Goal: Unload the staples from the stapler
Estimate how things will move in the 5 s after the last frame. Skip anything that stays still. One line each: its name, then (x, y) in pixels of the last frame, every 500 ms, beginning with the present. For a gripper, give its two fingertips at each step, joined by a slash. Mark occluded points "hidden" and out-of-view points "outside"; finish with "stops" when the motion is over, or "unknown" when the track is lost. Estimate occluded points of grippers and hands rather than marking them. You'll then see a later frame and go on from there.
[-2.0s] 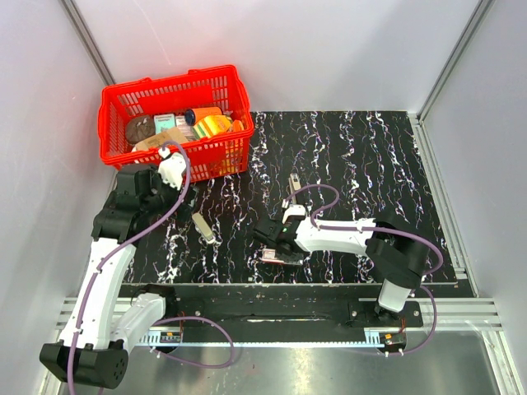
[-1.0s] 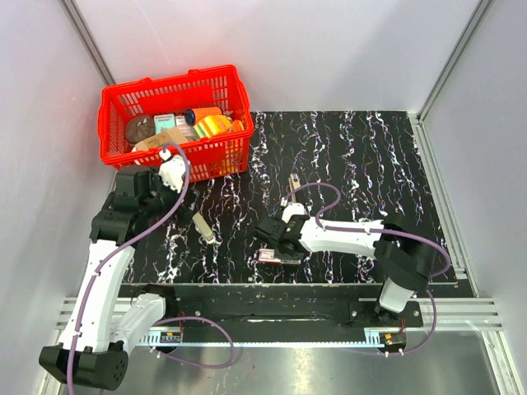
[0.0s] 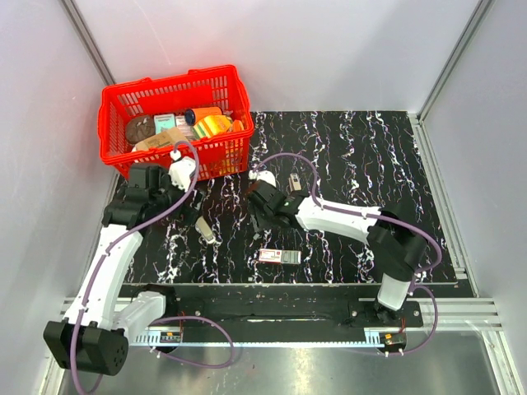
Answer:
small silver staple strip: (257, 236) (257, 236) (257, 236) (257, 236) (257, 236) (257, 236) (257, 236) (266, 216) (275, 189) (277, 174) (275, 171)
left gripper: (191, 226)/(203, 209) (239, 237)/(256, 222) (258, 239)/(272, 226) (255, 239)/(266, 232) (254, 238)/(261, 234) (254, 236)/(259, 234) (254, 235)/(259, 234) (264, 216)/(269, 214) (275, 187)/(278, 185) (278, 171)/(280, 168) (275, 169)/(277, 166)
right gripper: (255, 230)/(265, 230) (290, 239)/(294, 234) (302, 244)/(300, 229) (302, 244)/(300, 229) (302, 244)/(300, 229) (302, 244)/(300, 229) (302, 244)/(300, 229) (302, 240)/(299, 224) (294, 210)/(291, 198) (281, 182)/(280, 176) (274, 176)/(275, 171)

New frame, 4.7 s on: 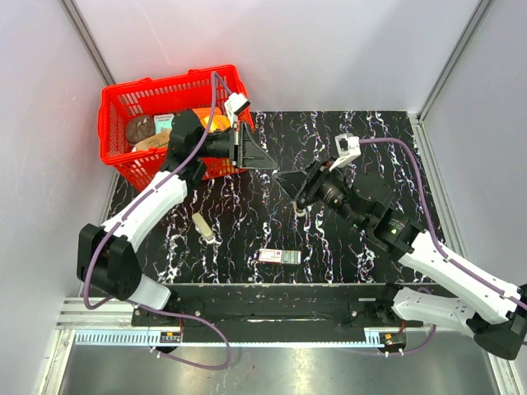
small silver staple strip: (275, 172) (274, 170) (273, 170) (273, 170) (272, 170) (275, 182) (282, 219) (287, 248) hidden hidden hidden
left gripper: (276, 169)/(278, 166) (274, 169)/(277, 166) (273, 169)/(276, 166) (273, 169)/(275, 166) (272, 168)/(274, 165) (269, 166)/(271, 163) (260, 182)/(264, 178) (255, 222)/(262, 216) (255, 225)/(262, 220) (250, 224)/(259, 219) (246, 221)/(255, 216)
right gripper: (276, 179)/(276, 173) (273, 175)/(274, 170) (271, 174)/(273, 170) (269, 174)/(272, 171) (269, 174)/(271, 171) (273, 185)/(274, 182) (281, 220)/(283, 217) (287, 253)/(290, 251) (287, 261)/(291, 260) stops

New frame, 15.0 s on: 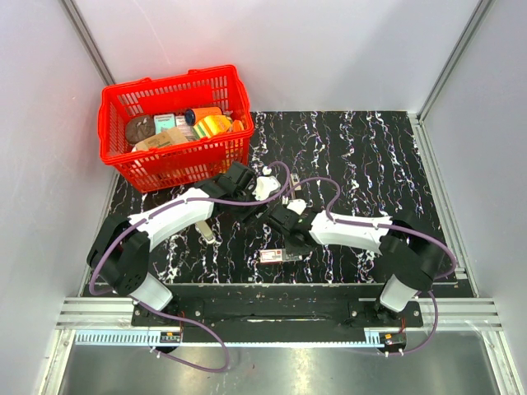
left gripper: (244, 221)/(252, 216) (244, 221)/(252, 216) (244, 222)/(252, 217) (243, 224)/(251, 219) (243, 236)/(251, 231) (244, 251)/(250, 247) (245, 253)/(252, 250) (245, 253)/(251, 250) (240, 258)/(247, 256) (243, 261)/(250, 259) (247, 261)/(254, 259)
right gripper: (289, 253)/(294, 253) (287, 252)/(291, 252) (290, 248)/(294, 248) (297, 238)/(302, 238) (299, 243)/(303, 242) (300, 252)/(302, 250) stops

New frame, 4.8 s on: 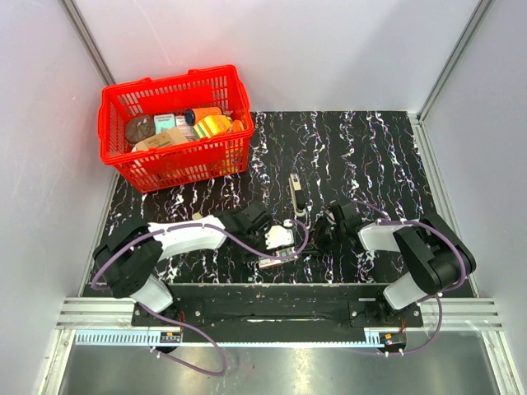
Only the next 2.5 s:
left gripper: (245, 262)/(252, 259) (250, 260)/(257, 258) (254, 258)/(261, 255) (256, 256)/(263, 253) (258, 253)/(265, 250) (237, 237)/(244, 234)
right gripper: (296, 253)/(299, 251) (296, 253)/(298, 251) (295, 254)/(297, 252) (293, 254)/(296, 252) (293, 253)/(296, 250) (292, 233)/(296, 229)

